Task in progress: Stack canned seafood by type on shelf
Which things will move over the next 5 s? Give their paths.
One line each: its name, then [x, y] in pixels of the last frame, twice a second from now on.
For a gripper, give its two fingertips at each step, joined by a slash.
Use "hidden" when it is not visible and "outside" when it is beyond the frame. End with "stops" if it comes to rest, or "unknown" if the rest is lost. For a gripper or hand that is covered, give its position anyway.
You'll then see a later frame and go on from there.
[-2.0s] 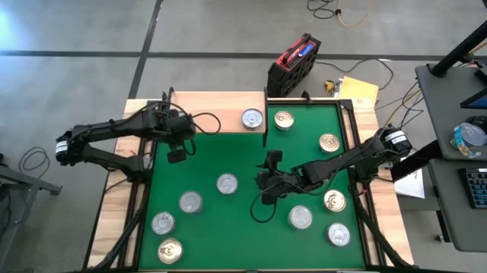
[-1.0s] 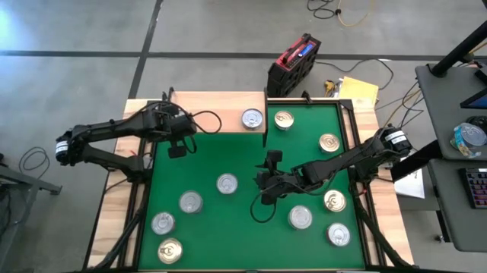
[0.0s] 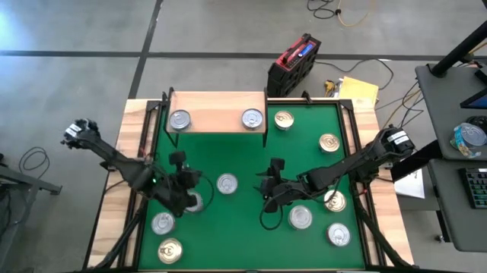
silver can with blue label: [191, 202] [191, 202] [191, 202] [191, 202] [191, 202] [191, 202] [193, 204] [198, 208] stops
silver pull-tab can: [193, 205] hidden hidden hidden [193, 205] [193, 205] [194, 206] [200, 210] stops
robot's left gripper: [202, 172]/[202, 172] [205, 182]/[205, 182] [200, 198]/[200, 198] [180, 202]/[180, 202] [180, 204]/[180, 204] [181, 199]/[181, 199] [183, 200]/[183, 200] [192, 210]/[192, 210] [199, 214]/[199, 214] [194, 217]/[194, 217] [196, 219]/[196, 219]
robot's right gripper: [254, 186]/[255, 176] [255, 188]/[257, 177] [254, 192]/[256, 182] [249, 196]/[250, 185] [237, 203]/[238, 192] [226, 207]/[228, 195] [228, 206]/[229, 195] [230, 205]/[231, 194] [230, 205]/[232, 194] [216, 206]/[218, 196] [208, 209]/[210, 197]

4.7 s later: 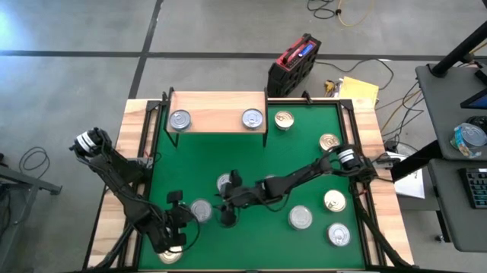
robot's left gripper: [194, 217]/[194, 217] [196, 220]/[196, 220] [196, 220]/[196, 220] [197, 220]/[197, 220] [198, 220]/[198, 220] [199, 221]/[199, 221] [200, 222]/[200, 222] [201, 224]/[201, 224] [201, 227]/[201, 227] [201, 219]/[201, 219] [202, 221]/[202, 221]
robot's right gripper: [212, 206]/[214, 196] [207, 210]/[210, 196] [207, 212]/[210, 197] [206, 213]/[209, 199] [205, 213]/[209, 198] [205, 213]/[209, 198] [203, 213]/[207, 198] [204, 214]/[207, 199] [205, 211]/[208, 197] stops

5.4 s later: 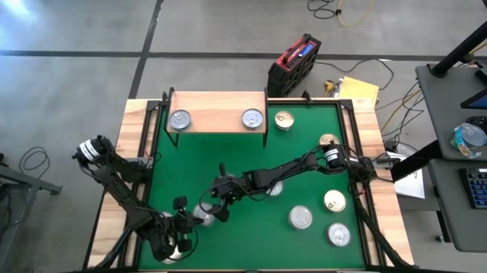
robot's left gripper: [202, 220]/[202, 220] [204, 219]/[204, 219] [205, 217]/[205, 217] [203, 213]/[203, 213] [202, 210]/[202, 210] [200, 207]/[200, 207] [199, 205]/[199, 205] [196, 202]/[200, 210] [196, 209]/[200, 223] [198, 206]/[203, 218] [202, 205]/[207, 217]
robot's right gripper: [207, 213]/[211, 199] [208, 210]/[210, 203] [208, 206]/[208, 206] [208, 203]/[208, 203] [209, 202]/[209, 202] [210, 204]/[210, 204] stops

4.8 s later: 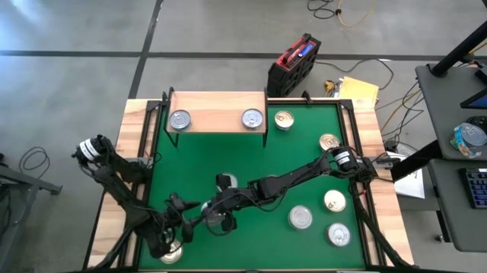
silver can with blue label: [213, 212] [213, 212] [212, 213] [212, 213] [212, 214] [212, 214] [212, 213] [214, 211] [218, 201] [224, 167] [221, 127]
robot's left gripper: [201, 204]/[206, 215] [204, 205]/[208, 218] [207, 208]/[209, 220] [208, 211]/[209, 217] [208, 210]/[209, 217] [208, 210]/[209, 217] [208, 210]/[209, 217] [207, 207]/[209, 216] [206, 205]/[208, 215] [205, 202]/[207, 213] [196, 185]/[202, 195]
robot's right gripper: [208, 207]/[208, 206] [208, 207]/[208, 207] [207, 209]/[207, 209] [206, 209]/[206, 209] [213, 205]/[213, 204] [220, 212]/[219, 199] [216, 219]/[213, 204] [215, 214]/[214, 207] [220, 205]/[220, 198] [228, 168]/[229, 163] [225, 125]/[227, 123]

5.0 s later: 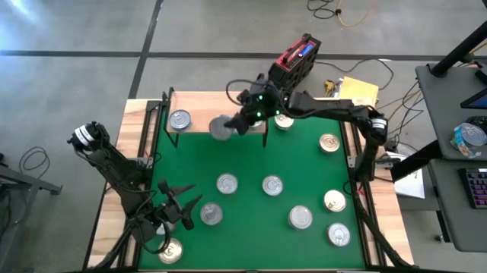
silver can with blue label: [221, 127] [214, 114] [212, 116] [215, 111] [218, 114] stops
robot's left gripper: [196, 185]/[202, 195] [195, 187]/[201, 196] [189, 202]/[194, 212] [192, 207]/[196, 218] [189, 200]/[194, 211] stops
robot's right gripper: [225, 125]/[227, 123] [217, 112]/[220, 109] [215, 113]/[217, 111] [218, 109]/[221, 108] [219, 110]/[223, 109] [221, 114]/[224, 112] [221, 114]/[224, 112] [220, 114]/[225, 112] [220, 115]/[227, 112] [221, 111]/[227, 107] [224, 118]/[224, 117]

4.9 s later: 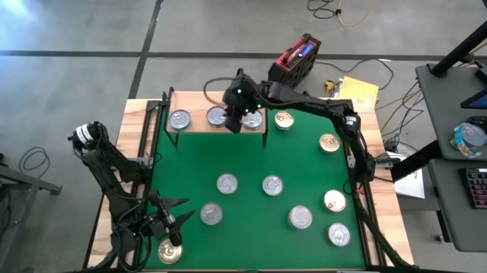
robot's right gripper: [223, 116]/[224, 112] [224, 128]/[224, 128] [221, 126]/[221, 126] [220, 111]/[220, 111] [216, 110]/[216, 110] [220, 111]/[220, 111] [222, 109]/[222, 109] [215, 121]/[215, 121] [209, 118]/[209, 118] [211, 116]/[211, 116] [213, 109]/[213, 108]

